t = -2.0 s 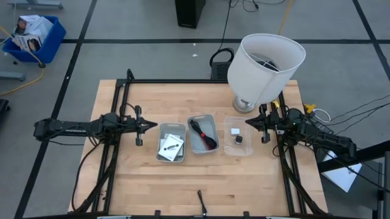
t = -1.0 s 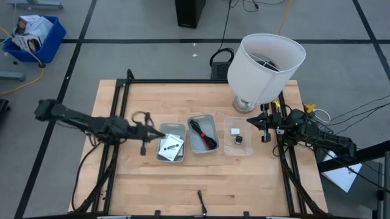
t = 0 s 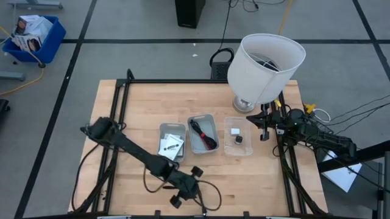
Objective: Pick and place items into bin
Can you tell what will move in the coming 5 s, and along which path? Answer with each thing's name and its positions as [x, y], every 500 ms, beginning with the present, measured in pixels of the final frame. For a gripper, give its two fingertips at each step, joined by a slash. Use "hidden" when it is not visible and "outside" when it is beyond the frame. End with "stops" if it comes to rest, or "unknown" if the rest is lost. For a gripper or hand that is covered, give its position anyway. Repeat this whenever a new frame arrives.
small black bundled cable: [202, 203] [202, 203] [202, 203] [202, 204] [203, 189] [204, 165] [205, 141] [203, 135] stops
robot's left gripper: [200, 193]/[197, 198] [202, 196]/[198, 200] [203, 192]/[200, 195] [202, 195]/[198, 198] [200, 196]/[199, 197] [203, 181]/[202, 181] [201, 138]/[201, 138] [201, 131]/[200, 131] [201, 131]/[199, 132] [204, 118]/[200, 125] [183, 135]/[183, 135]

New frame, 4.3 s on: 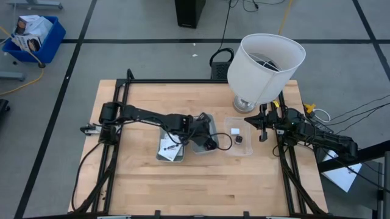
robot's left gripper: [204, 125]/[199, 130] [188, 118]/[187, 120] [186, 165]/[186, 165] [184, 166]/[184, 166] [182, 164]/[182, 164] [178, 158]/[178, 158] [173, 162]/[173, 162] [165, 156]/[165, 156] [171, 162]/[171, 163] [200, 146]/[200, 146] [204, 161]/[204, 161]

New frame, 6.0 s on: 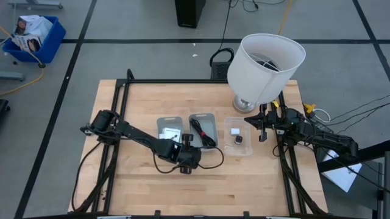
robot's left gripper: [196, 151]/[196, 152] [196, 152]/[196, 152] [206, 162]/[206, 162] [183, 145]/[183, 145] [162, 129]/[162, 129] [159, 118]/[159, 118] [156, 122]/[156, 122] [154, 131]/[154, 131] stops

